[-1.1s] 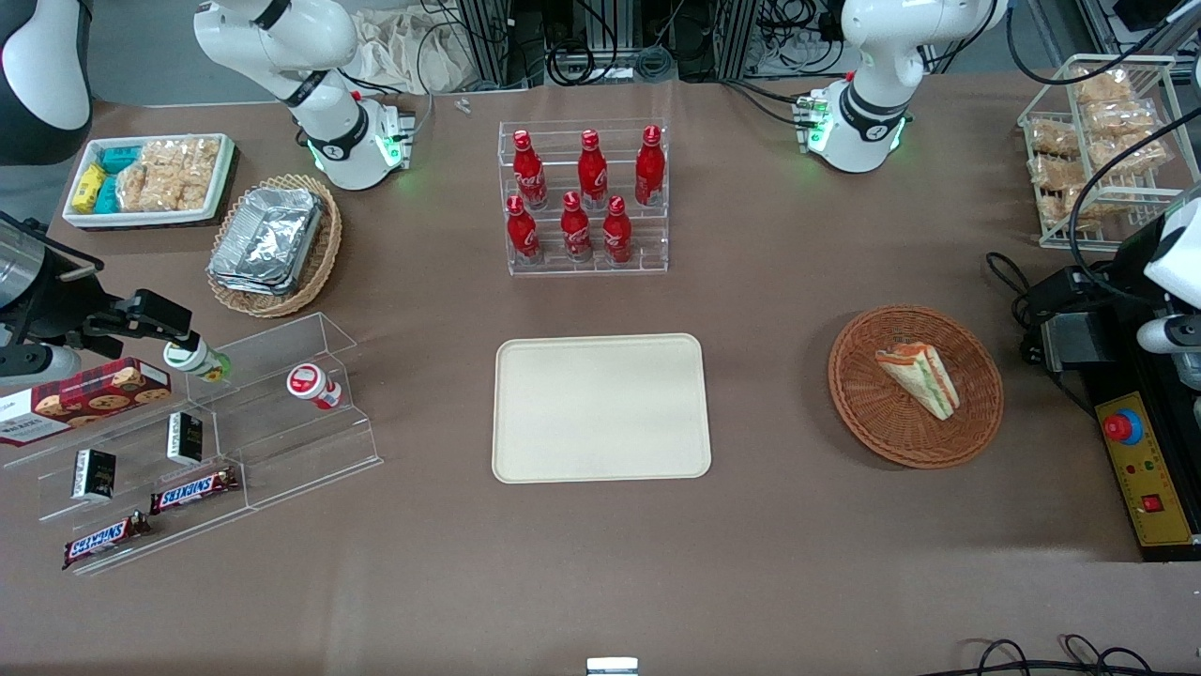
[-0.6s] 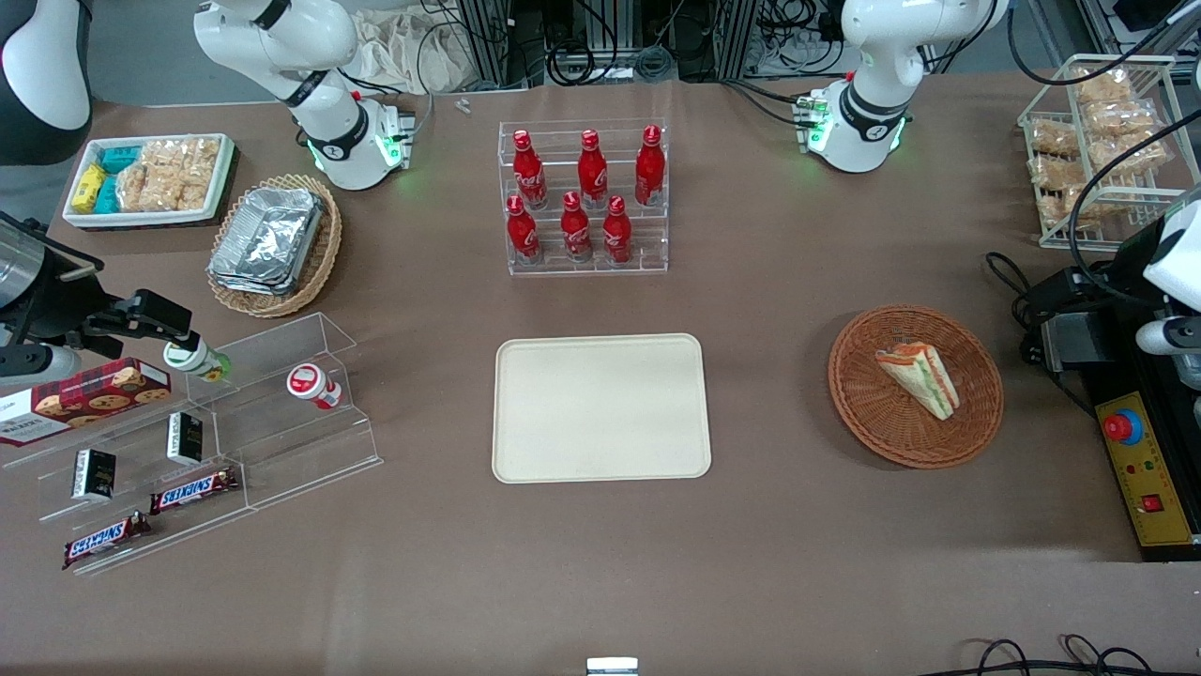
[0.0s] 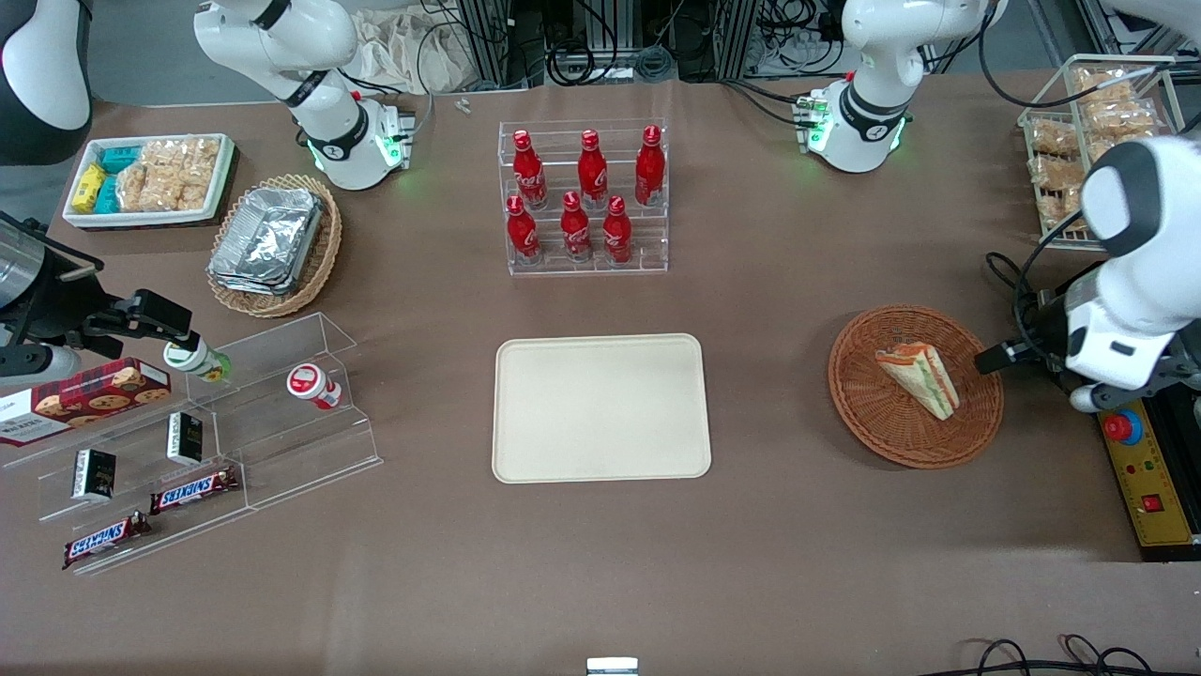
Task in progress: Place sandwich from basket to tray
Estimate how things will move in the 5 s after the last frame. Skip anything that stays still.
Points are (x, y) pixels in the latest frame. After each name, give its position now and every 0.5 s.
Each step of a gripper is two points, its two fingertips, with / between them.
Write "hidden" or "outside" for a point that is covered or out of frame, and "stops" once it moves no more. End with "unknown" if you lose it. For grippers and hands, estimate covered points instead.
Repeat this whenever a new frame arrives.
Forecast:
right gripper: (976, 357)/(981, 370) (936, 383)/(946, 396) (923, 383)/(934, 398) (909, 378)/(921, 393) (906, 377)/(918, 392) (913, 376)/(924, 391) (928, 372)/(937, 387) (917, 359)/(931, 370) (904, 345)/(924, 352) (750, 379)/(770, 381) (656, 394)/(678, 396)

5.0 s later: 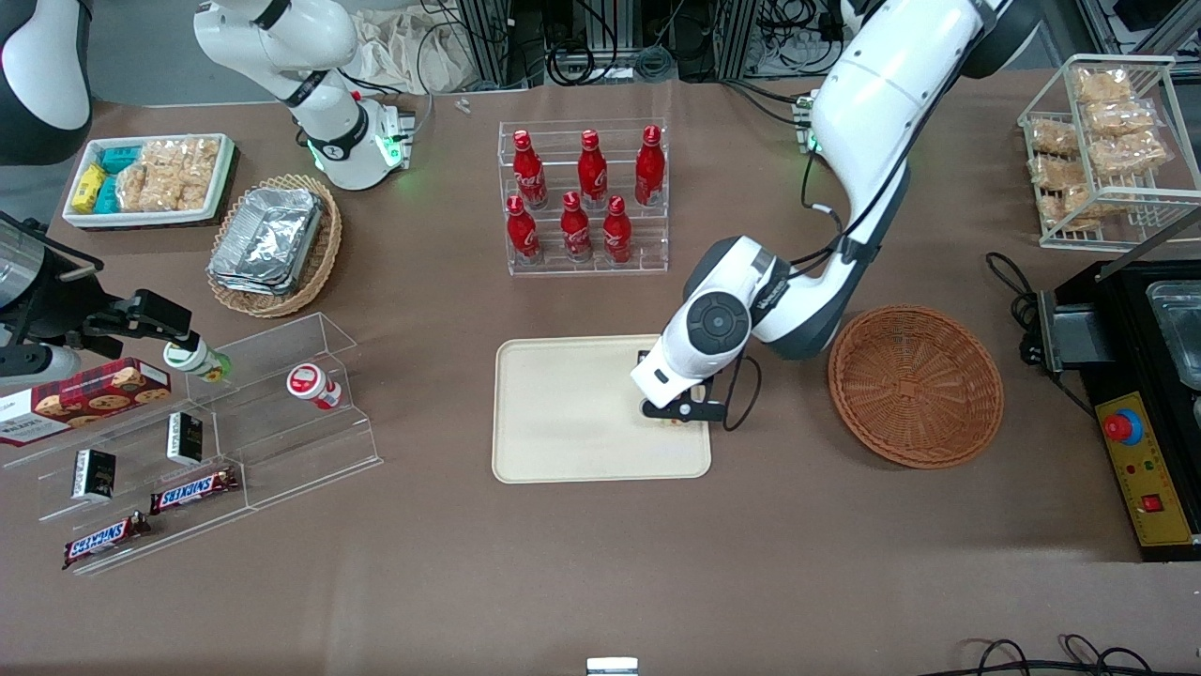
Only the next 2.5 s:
right gripper: (651, 394)/(674, 396) (651, 390)/(679, 393) (651, 387)/(685, 390) (706, 372)/(737, 377) (856, 346)/(885, 354) (995, 295)/(1021, 304)

